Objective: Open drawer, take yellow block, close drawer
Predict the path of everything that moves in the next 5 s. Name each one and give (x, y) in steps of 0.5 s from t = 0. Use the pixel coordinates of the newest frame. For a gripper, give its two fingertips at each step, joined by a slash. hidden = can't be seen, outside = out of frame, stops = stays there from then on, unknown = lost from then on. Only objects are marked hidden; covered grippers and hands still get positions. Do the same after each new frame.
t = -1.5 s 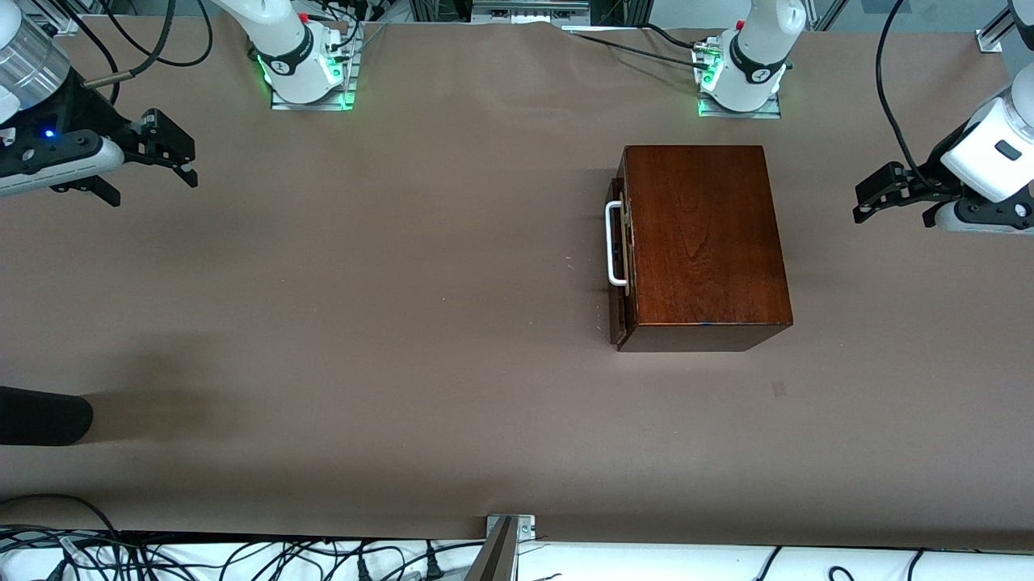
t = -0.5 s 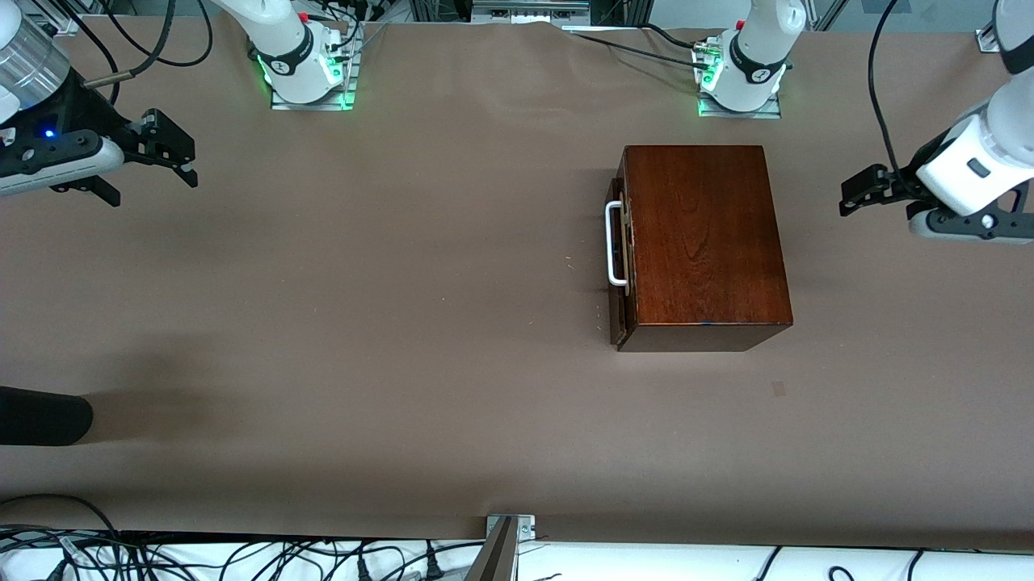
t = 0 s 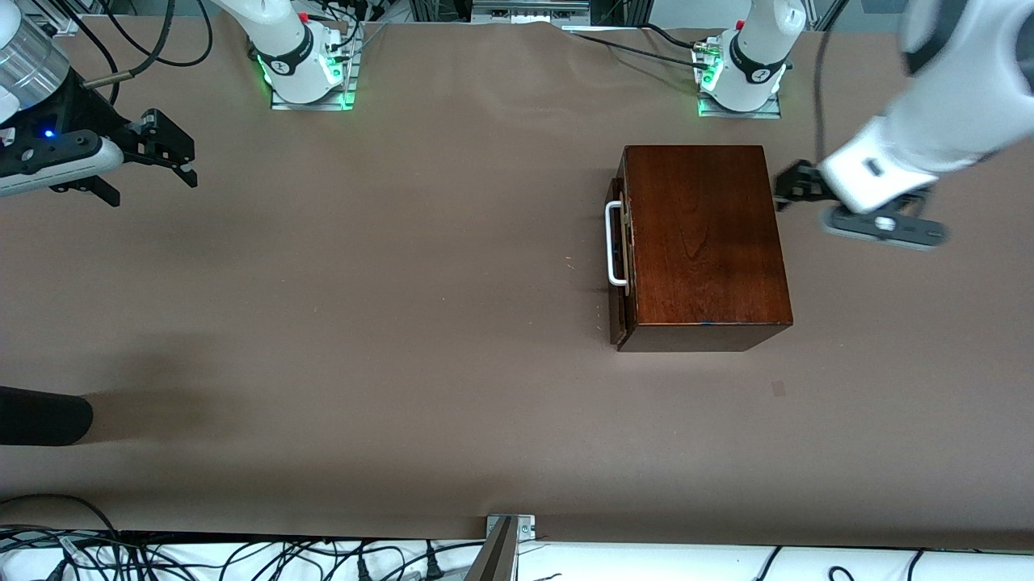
wooden drawer with white handle: (690, 245) (690, 245) (690, 245) (690, 245) (690, 245) (690, 245) (680, 245) (655, 245) (638, 245) stops
robot's left gripper: (788, 200)/(851, 211) (637, 198)/(694, 204) (575, 213)/(624, 216) (578, 223)/(624, 223) (576, 229)/(621, 230) (570, 237)/(613, 237) (556, 237)/(600, 237) (532, 237)/(575, 239) (515, 236)/(559, 238) (525, 228)/(570, 227) (574, 208)/(632, 206)

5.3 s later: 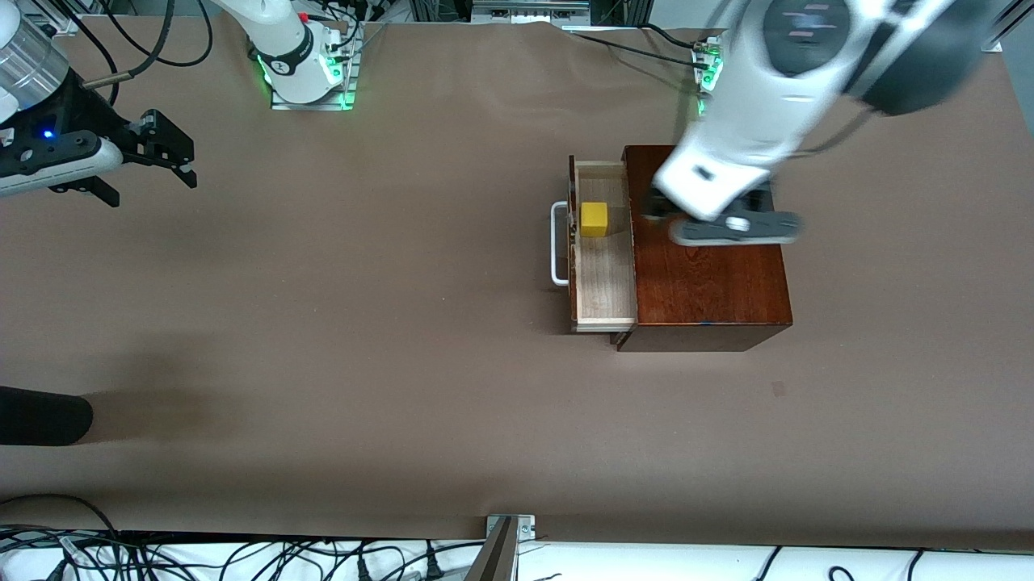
robot's left gripper: (664, 215)/(727, 213) (803, 222)/(871, 227) (860, 218)/(927, 221) (852, 220)/(918, 223) (851, 220)/(917, 223) (848, 219)/(914, 223) (839, 218)/(905, 223) (829, 215)/(895, 222) stops
robot's right gripper: (121, 201)/(192, 184) (124, 203)/(195, 185) (196, 215)/(259, 191) (318, 200)/(371, 166) (480, 193)/(504, 148) (549, 208)/(553, 164) (584, 214)/(581, 173) (598, 224)/(591, 185) (598, 231)/(591, 193) (598, 234)/(592, 197) (597, 232)/(593, 209)

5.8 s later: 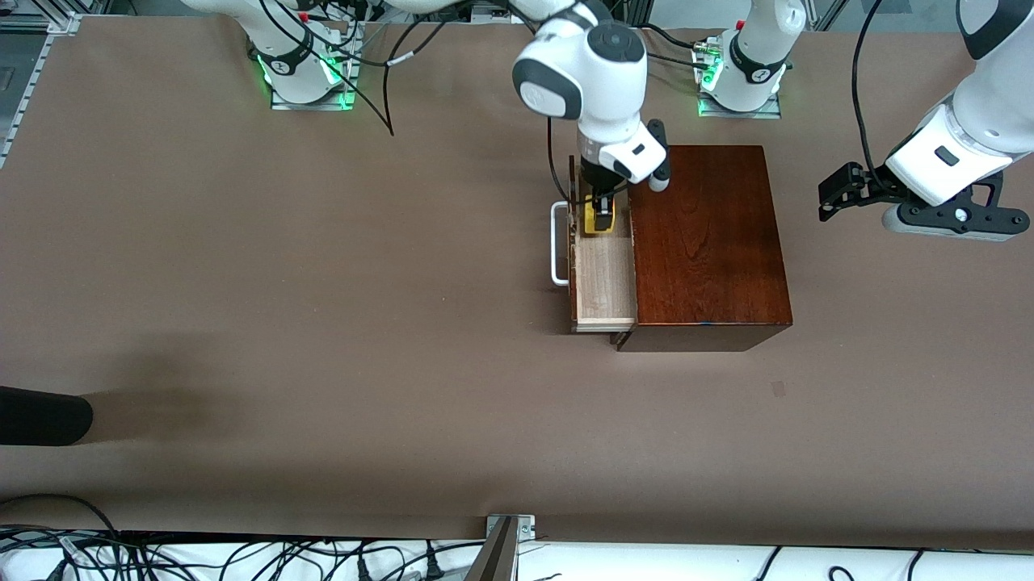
wooden drawer with white handle: (635, 245) (635, 245) (635, 245) (635, 245) (635, 245) (635, 245) (647, 245) (669, 245) (687, 245) stops
yellow block: (599, 216) (573, 207) (453, 226) (313, 252) (261, 256) (273, 268) (284, 274) (292, 279) stops
robot's left gripper: (828, 210)/(895, 216) (829, 206)/(895, 212) (774, 182)/(836, 195) (676, 149)/(711, 195) (575, 130)/(590, 181) (526, 179)/(523, 226) (544, 212)/(541, 256) (583, 215)/(580, 260) (604, 215)/(604, 261) (607, 217)/(610, 264) (659, 214)/(678, 267)
robot's right gripper: (601, 228)/(600, 206) (576, 214)/(585, 190) (448, 264)/(475, 238) (275, 277)/(309, 259) (242, 259)/(273, 252) (258, 272)/(285, 268) (274, 277)/(299, 274) (281, 282)/(305, 280) (285, 284)/(308, 282) (281, 286)/(310, 283) (240, 279)/(287, 274)

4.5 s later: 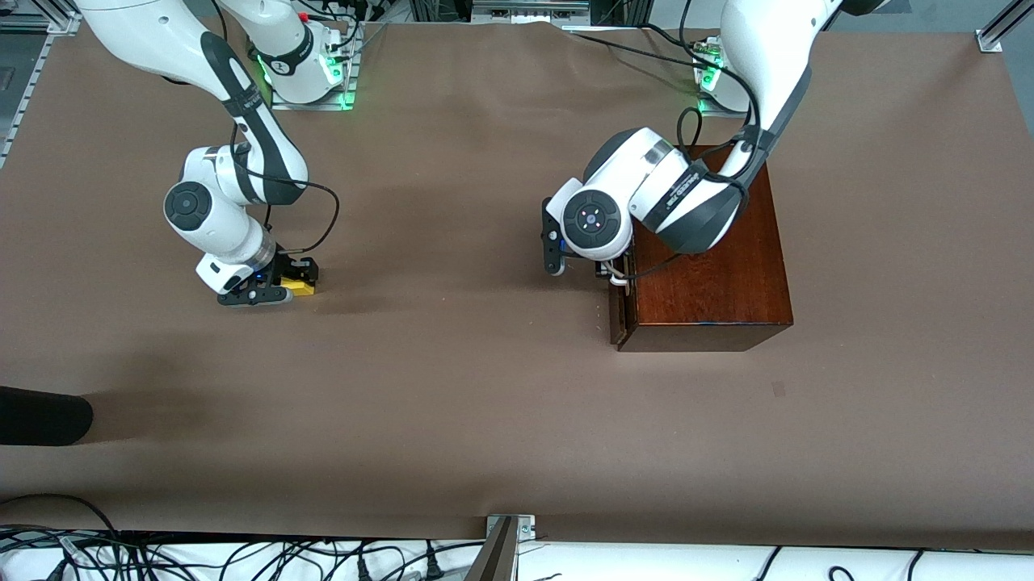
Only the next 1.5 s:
robot's left gripper: (607, 217)/(609, 263) (650, 214)/(667, 267) (796, 236)/(841, 287) (836, 224)/(895, 263)
robot's right gripper: (283, 285)/(310, 283) (244, 281)/(291, 276) (166, 241)/(226, 228) (133, 203)/(197, 189)

